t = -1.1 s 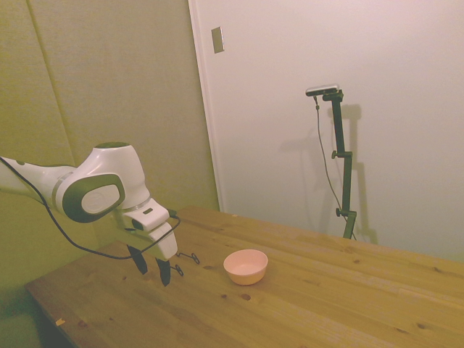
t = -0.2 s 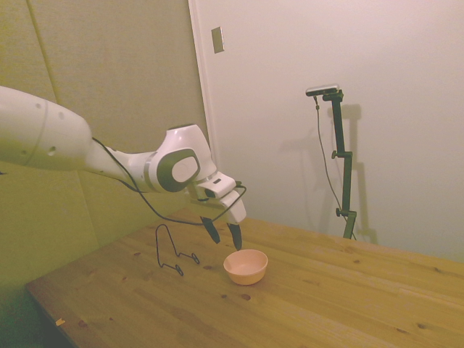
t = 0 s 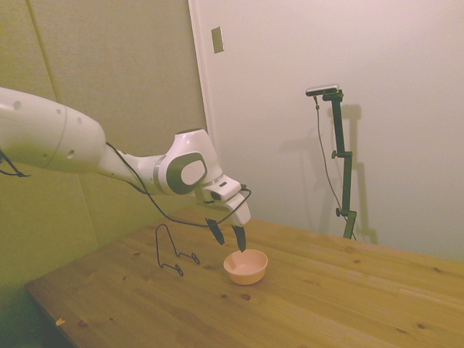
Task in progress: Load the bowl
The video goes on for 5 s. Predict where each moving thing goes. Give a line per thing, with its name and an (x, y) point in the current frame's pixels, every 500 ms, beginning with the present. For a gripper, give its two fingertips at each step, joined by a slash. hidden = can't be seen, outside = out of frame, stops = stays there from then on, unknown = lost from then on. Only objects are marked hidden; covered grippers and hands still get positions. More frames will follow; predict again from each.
pink bowl: (246, 267) (246, 267) (246, 267) (246, 267) (245, 266) (205, 243) (184, 233) (177, 230) (175, 236) stops
gripper: (242, 247)/(224, 240) (242, 260)/(225, 253) (243, 263)/(227, 256) (239, 262)/(230, 258) (235, 258)/(233, 256) (211, 232)/(211, 232) (174, 220)/(174, 220) (166, 211)/(166, 211) (165, 218)/(165, 218) (163, 224)/(163, 224) (163, 224)/(163, 224)

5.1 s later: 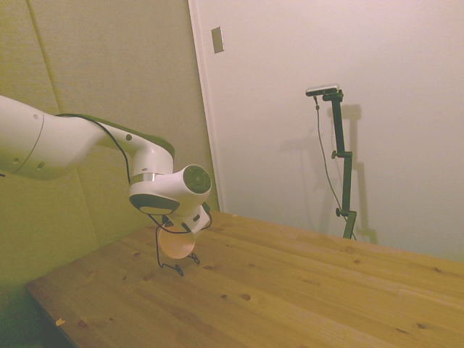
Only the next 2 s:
pink bowl: (176, 239) (174, 240) (173, 244) (175, 248) (175, 249)

